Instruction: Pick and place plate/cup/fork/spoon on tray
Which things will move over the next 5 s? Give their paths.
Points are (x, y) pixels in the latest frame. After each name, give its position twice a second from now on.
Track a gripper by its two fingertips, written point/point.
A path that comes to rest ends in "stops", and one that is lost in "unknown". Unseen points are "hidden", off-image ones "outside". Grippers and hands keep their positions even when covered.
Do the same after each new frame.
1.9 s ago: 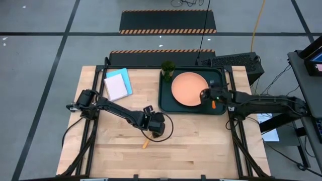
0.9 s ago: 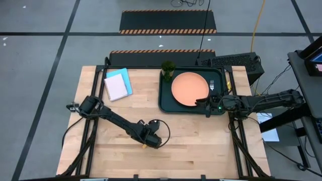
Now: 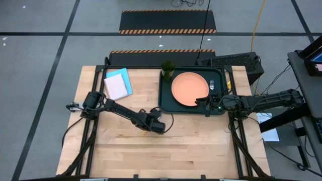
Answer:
spoon with wooden handle: (152, 123) (151, 122) (154, 123) (158, 124) (158, 124) (158, 124) (160, 123) (162, 123) (165, 123) (172, 120) (185, 113)
robot's left gripper: (154, 118)/(156, 120) (146, 120)/(148, 123) (146, 129)/(148, 133) (157, 136)/(158, 139) (149, 126)/(150, 130) (140, 123)/(142, 127) (144, 125)/(145, 129) stops
robot's right gripper: (196, 101)/(197, 99) (196, 101)/(197, 99) (194, 103)/(195, 101) (187, 106)/(187, 104) (164, 122)/(166, 119) (155, 129)/(158, 124) (157, 123)/(161, 119) (160, 123)/(162, 121) (162, 122)/(162, 121) (167, 119)/(168, 118) (180, 111)/(181, 110)

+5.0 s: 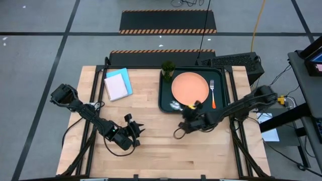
spoon with wooden handle: (185, 113) (206, 97) (213, 92) (215, 93) (217, 94) stops
robot's left gripper: (144, 125)/(145, 129) (145, 126)/(146, 130) (146, 126)/(147, 130) (146, 126)/(147, 130) (146, 126)/(147, 130) (146, 126)/(147, 130) (146, 126)/(147, 130) (149, 123)/(150, 127) (142, 109)/(143, 114) (142, 105)/(144, 109) (140, 101)/(141, 105)
robot's right gripper: (180, 111)/(181, 110) (203, 94)/(204, 94) (213, 88)/(214, 88) (218, 90)/(219, 90) (217, 91)/(218, 91) (217, 91)/(218, 91) (216, 91)/(219, 91) (199, 90)/(202, 88) (197, 104)/(197, 103) (196, 114)/(196, 114) (197, 115)/(197, 115)

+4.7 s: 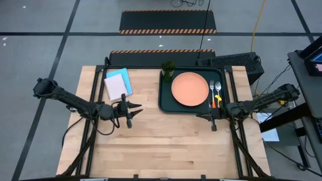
robot's left gripper: (142, 106)/(143, 110) (139, 104)/(139, 108) (133, 105)/(134, 108) (132, 107)/(132, 107) (131, 105)/(131, 105) (131, 105)/(131, 105) (131, 105)/(131, 105) (128, 103)/(128, 103) (125, 101)/(125, 101) (126, 101)/(126, 102) (126, 103)/(126, 103)
robot's right gripper: (196, 115)/(196, 115) (199, 117)/(199, 117) (200, 117)/(200, 117) (205, 114)/(205, 114) (203, 112)/(203, 112) (202, 108)/(202, 108) stops

